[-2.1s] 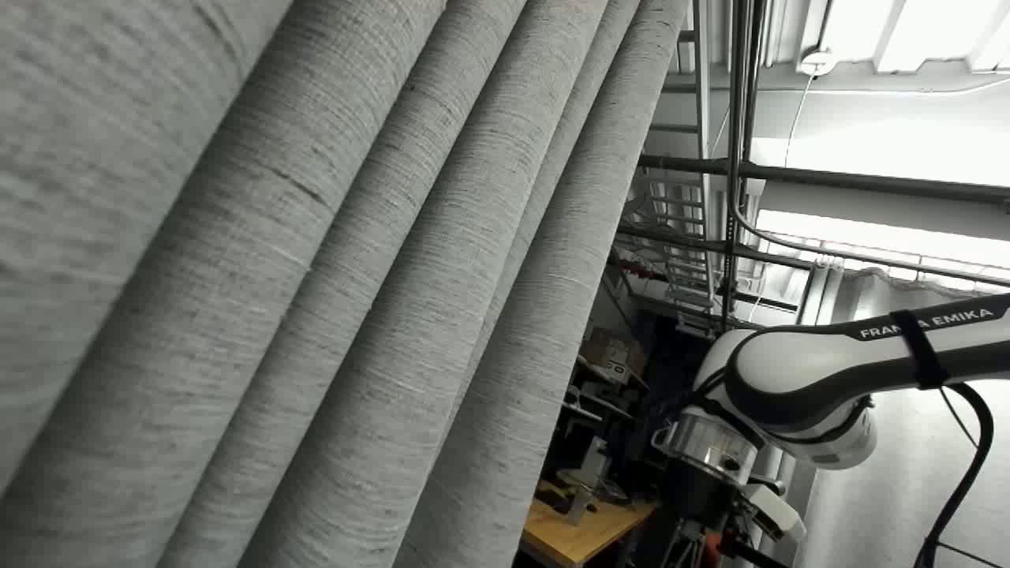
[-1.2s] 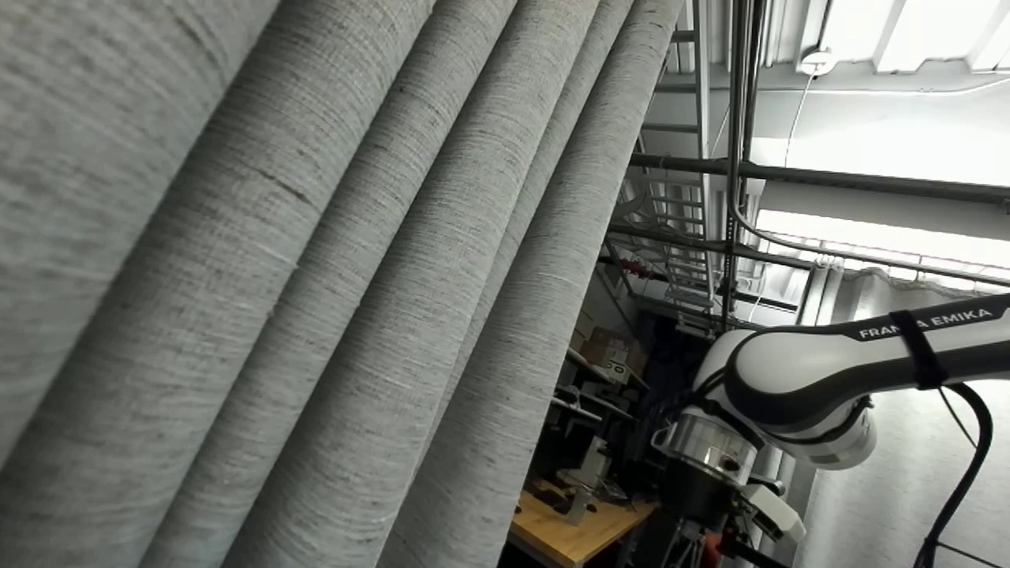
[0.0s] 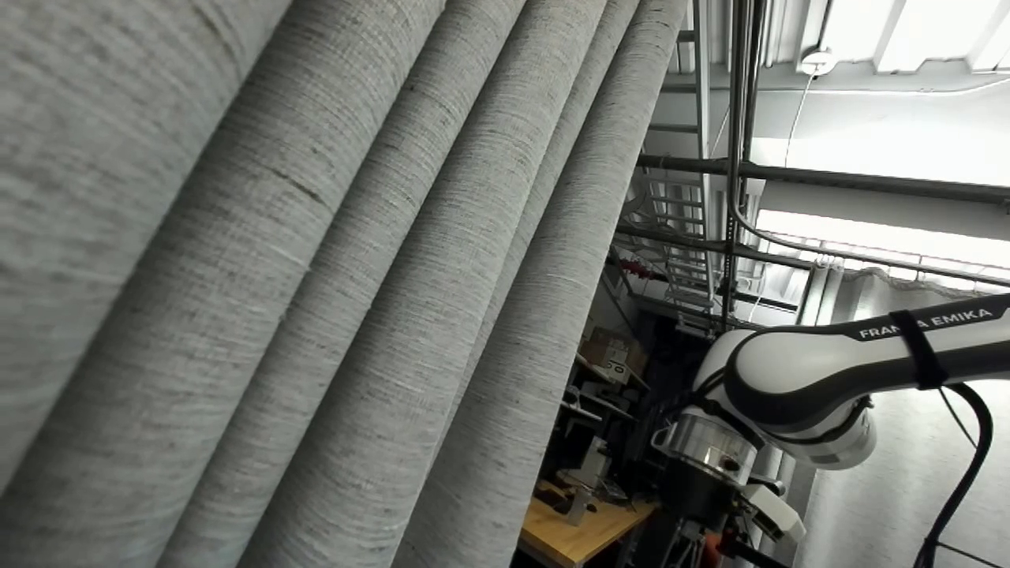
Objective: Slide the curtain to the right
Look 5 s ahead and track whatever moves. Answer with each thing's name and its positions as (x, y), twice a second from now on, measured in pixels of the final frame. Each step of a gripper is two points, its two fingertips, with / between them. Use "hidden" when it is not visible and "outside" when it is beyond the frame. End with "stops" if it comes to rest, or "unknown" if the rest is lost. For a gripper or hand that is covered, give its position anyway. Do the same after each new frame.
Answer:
gray fabric curtain: (301, 270) (303, 270) (301, 270) (298, 270) (297, 270) (296, 270) (296, 270) (294, 270) (285, 268) (275, 265) (272, 265)
gripper: outside outside outside outside (529, 511)/(526, 559) (521, 471)/(514, 511) (513, 460)/(502, 495) (500, 400)/(479, 417) (494, 327)/(466, 329) (502, 236)/(472, 222) (531, 164)/(500, 139)

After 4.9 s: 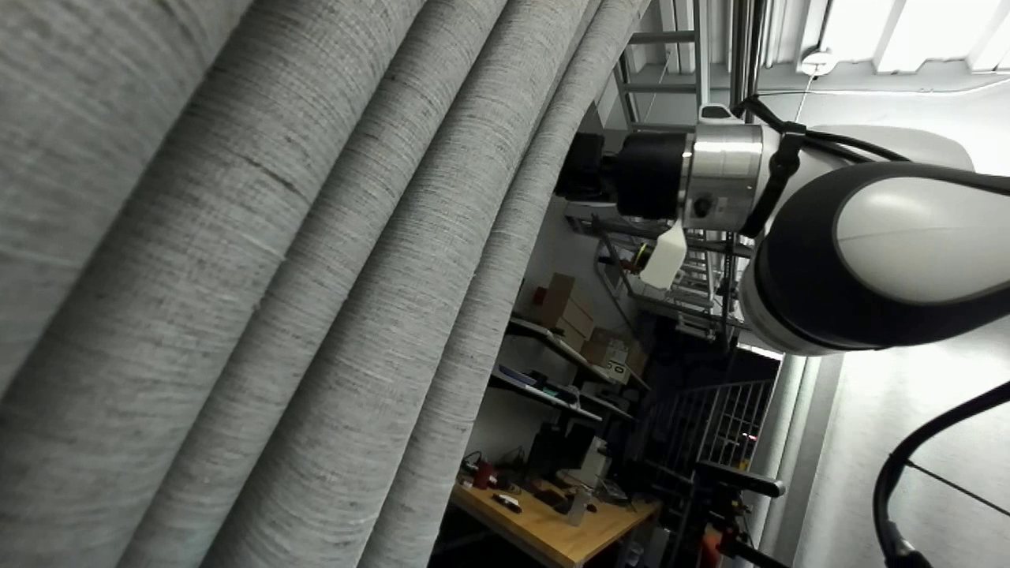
gray fabric curtain: (271, 265) (275, 265) (273, 265) (280, 267) (287, 268) (296, 270) (315, 273) (335, 274) (345, 275) (353, 277) (360, 278)
gripper: (523, 176)/(493, 152) (541, 149)/(507, 120) (533, 135)/(503, 111) (516, 133)/(506, 126) (524, 136)/(524, 135) (588, 176)/(587, 175) (618, 230)/(618, 230) (644, 260)/(643, 260) (681, 291)/(680, 291) (716, 323)/(715, 323) (695, 320)/(695, 320)

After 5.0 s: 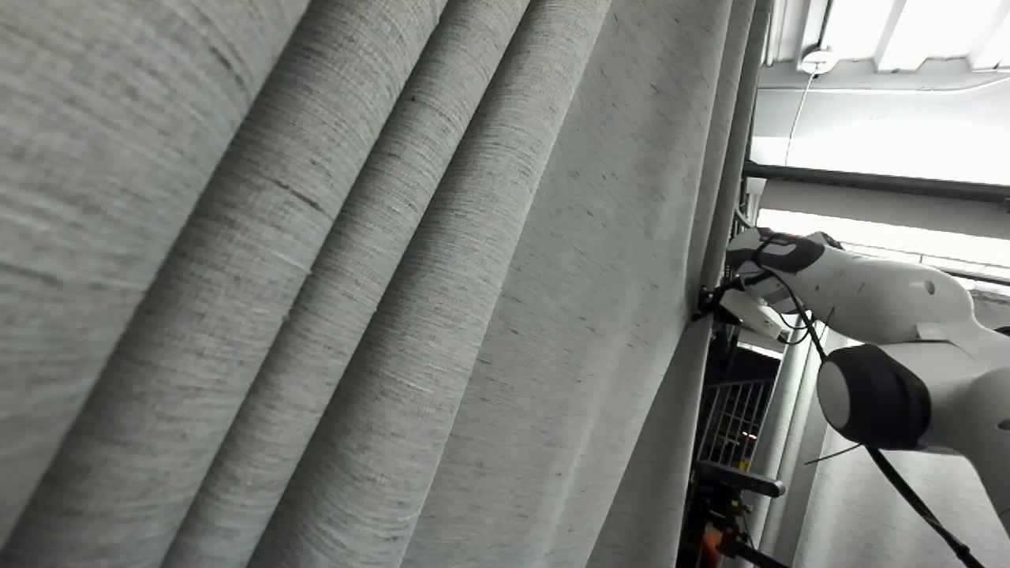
gray fabric curtain: (360, 278) (354, 276) (361, 278) (360, 278) (354, 277) (349, 275) (344, 274) (341, 274) stops
gripper: (695, 320)/(695, 320) (674, 317)/(674, 317) (719, 333)/(718, 333) (694, 331)/(694, 330) (657, 324)/(657, 324) (657, 323)/(656, 322) (660, 323)/(659, 323) (674, 331)/(660, 320) (697, 331)/(676, 315) (706, 340)/(687, 327) (712, 353)/(698, 344)

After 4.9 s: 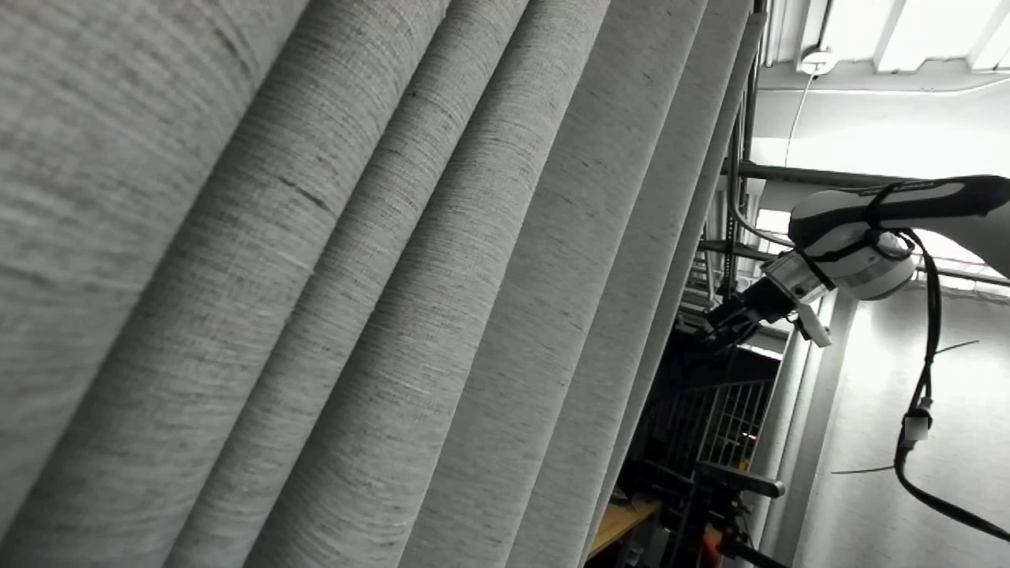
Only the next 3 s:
gripper: (712, 351)/(697, 341) (707, 362)/(706, 356) (673, 366)/(688, 364) (626, 377)/(637, 378) stops

